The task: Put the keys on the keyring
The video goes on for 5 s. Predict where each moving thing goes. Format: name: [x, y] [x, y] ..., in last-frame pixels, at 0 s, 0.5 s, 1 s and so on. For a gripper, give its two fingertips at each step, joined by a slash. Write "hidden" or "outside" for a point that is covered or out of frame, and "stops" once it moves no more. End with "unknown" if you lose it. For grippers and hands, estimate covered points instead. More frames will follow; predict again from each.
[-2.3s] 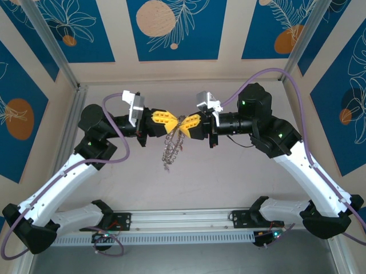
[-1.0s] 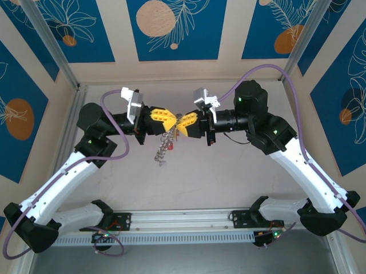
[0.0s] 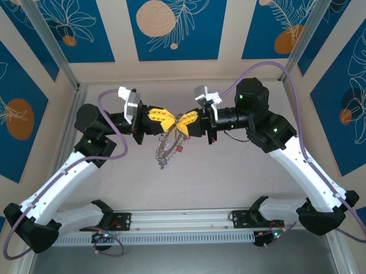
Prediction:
metal disc with keyrings: [171, 139] [171, 141] [170, 143] [171, 143] [170, 140] [168, 143] [166, 143] [168, 145] [173, 147] [175, 147] [177, 142]
robot's left gripper: [174, 119]/[174, 119] [173, 121]/[173, 121] [172, 123]/[172, 123] [170, 121]/[170, 122] [170, 120]/[170, 121] [169, 122]/[169, 122] [169, 122]/[169, 122] [169, 123]/[169, 123] [169, 126]/[169, 126] [172, 125]/[172, 125] [175, 122]/[175, 123]

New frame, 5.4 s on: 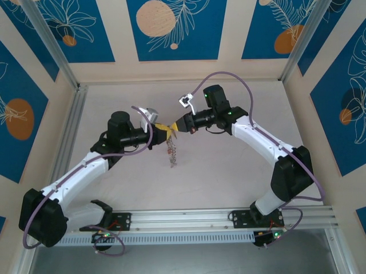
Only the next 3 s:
metal disc with keyrings: [171, 146] [172, 144] [180, 146] [184, 149] stops
key with yellow tag: [173, 131] [178, 134] [194, 141] [204, 150] [207, 154] stops
robot's left gripper: [170, 130]/[171, 131] [157, 127]/[163, 132] [151, 125]/[164, 132] [144, 125]/[159, 131] [126, 124]/[146, 127] [106, 130]/[128, 130] [102, 131]/[123, 131]
robot's right gripper: [172, 126]/[172, 126] [175, 129]/[175, 129] [195, 138]/[195, 138] [200, 138]/[204, 138] [217, 123]/[237, 121] [241, 131]/[259, 135] [236, 129]/[254, 131]

